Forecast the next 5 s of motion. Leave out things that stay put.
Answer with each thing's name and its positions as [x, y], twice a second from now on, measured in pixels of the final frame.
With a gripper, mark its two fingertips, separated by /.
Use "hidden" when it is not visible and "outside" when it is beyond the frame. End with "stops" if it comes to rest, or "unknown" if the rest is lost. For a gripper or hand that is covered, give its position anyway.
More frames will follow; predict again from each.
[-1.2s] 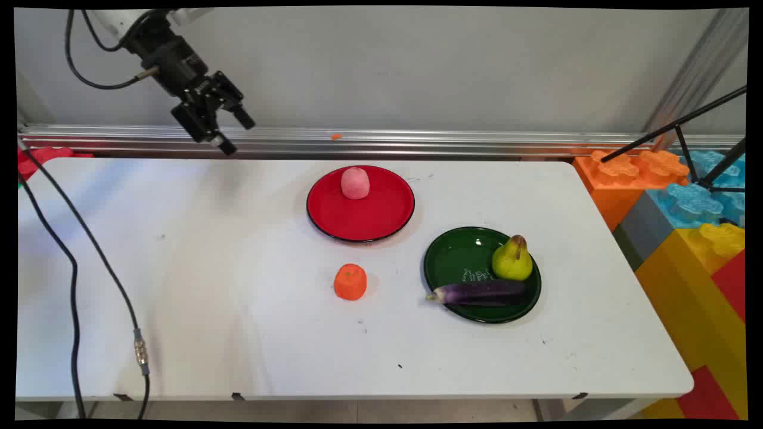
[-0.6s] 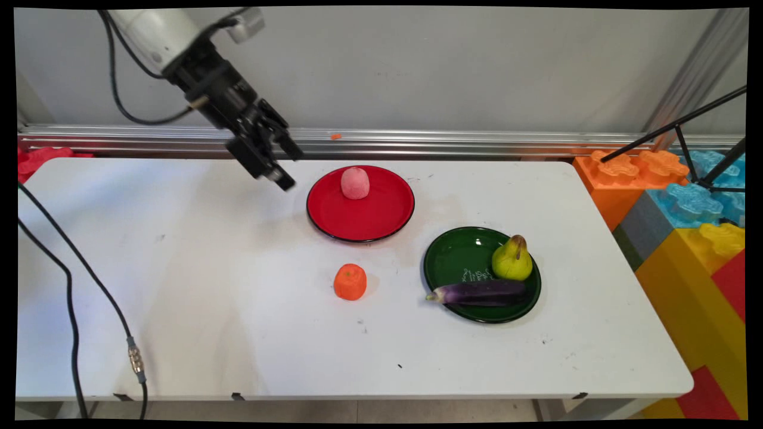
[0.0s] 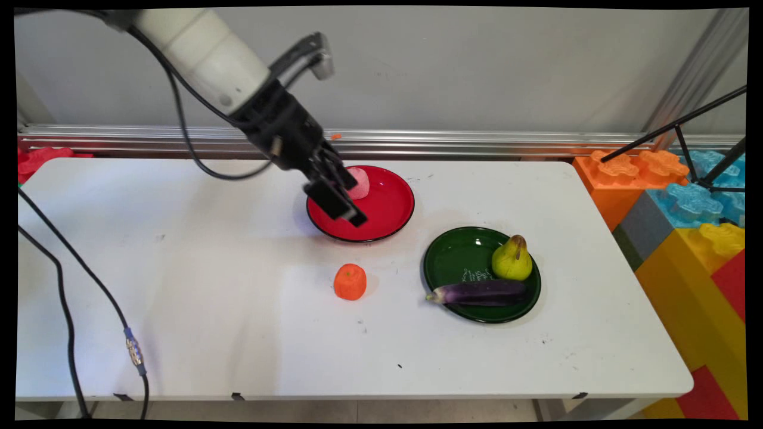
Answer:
purple eggplant: [479, 293] [479, 293] [479, 293] [479, 293] [479, 293] [479, 293] [479, 289] [484, 278] [490, 267] [497, 255] [485, 249]
black robot gripper: [361, 223]/[354, 186] [404, 248]/[388, 207] [427, 276]/[411, 234] [444, 296]/[432, 256] [458, 307]/[449, 271] [469, 312]/[461, 277] [471, 302]/[466, 279] [475, 289]/[472, 271] [481, 275]/[478, 258] [487, 262]/[484, 245] [470, 256]/[469, 238]

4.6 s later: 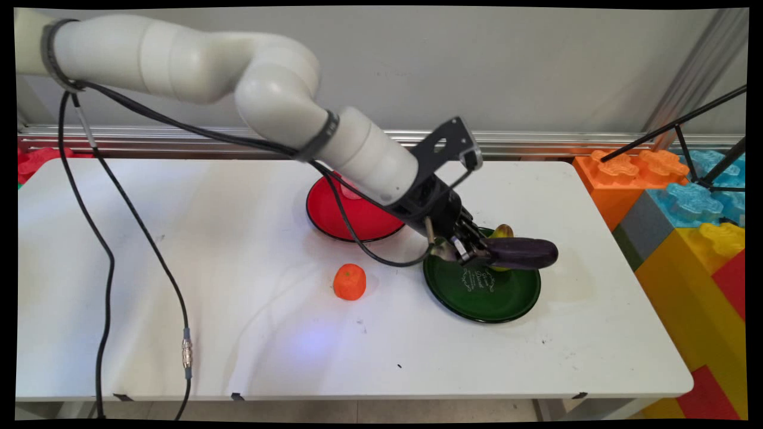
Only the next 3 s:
purple eggplant: [497, 253] [480, 249] [430, 261] [375, 280] [350, 296] [335, 312] [327, 318]
black robot gripper: [488, 260]/[484, 243] [464, 256]/[463, 238] [409, 267]/[415, 247] [351, 285]/[361, 263] [326, 300]/[338, 279] [311, 314]/[324, 295] [305, 321]/[318, 301]

